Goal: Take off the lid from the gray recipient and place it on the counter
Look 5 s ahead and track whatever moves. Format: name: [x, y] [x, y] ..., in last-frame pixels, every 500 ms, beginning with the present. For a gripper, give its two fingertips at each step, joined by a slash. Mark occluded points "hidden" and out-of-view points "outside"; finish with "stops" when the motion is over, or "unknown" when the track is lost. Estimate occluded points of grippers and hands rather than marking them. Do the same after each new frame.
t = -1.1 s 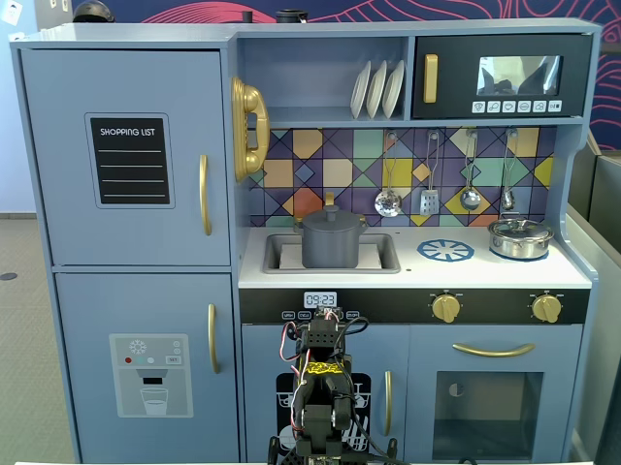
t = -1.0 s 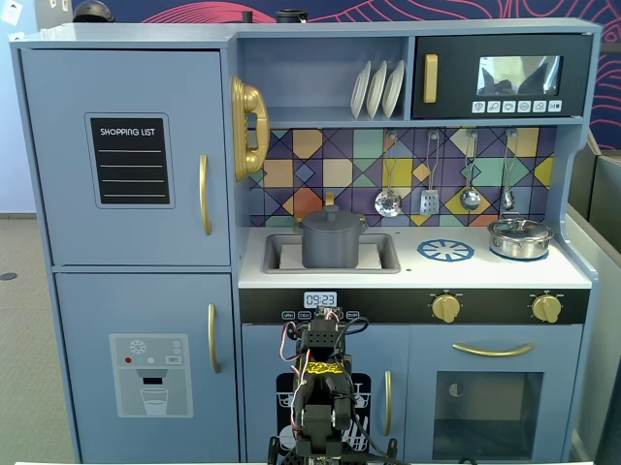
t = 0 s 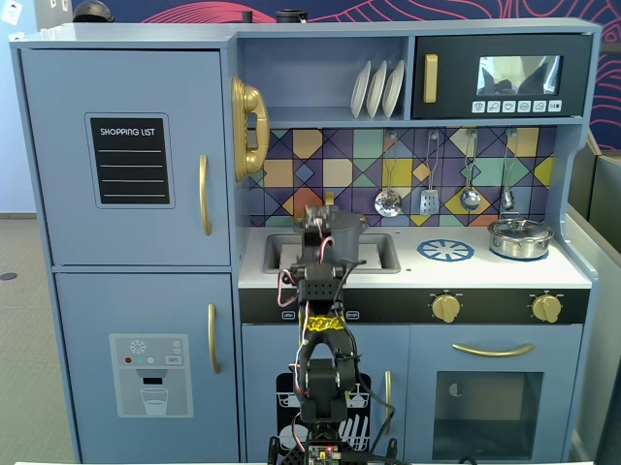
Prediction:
gray pot lid: [331, 218] [331, 218] [331, 218] [331, 218] [341, 212] [373, 206] [420, 228] [434, 253] [436, 259] stops
black robot gripper: [311, 246]/[323, 246] [311, 222]/[333, 220] [319, 215]/[347, 213] [323, 211]/[344, 211] [335, 205]/[347, 205] [367, 199]/[379, 199] [414, 220]/[426, 219] [428, 246]/[440, 244] [430, 252]/[442, 250] [425, 243]/[447, 239] [341, 221]/[363, 223]

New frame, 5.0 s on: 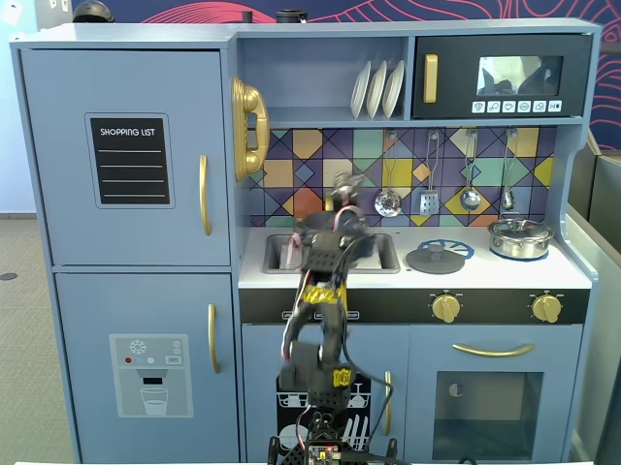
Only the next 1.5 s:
black robot gripper: [341, 221]/[363, 223] [320, 305]/[332, 305] [319, 332]/[328, 332] [318, 342]/[326, 342]

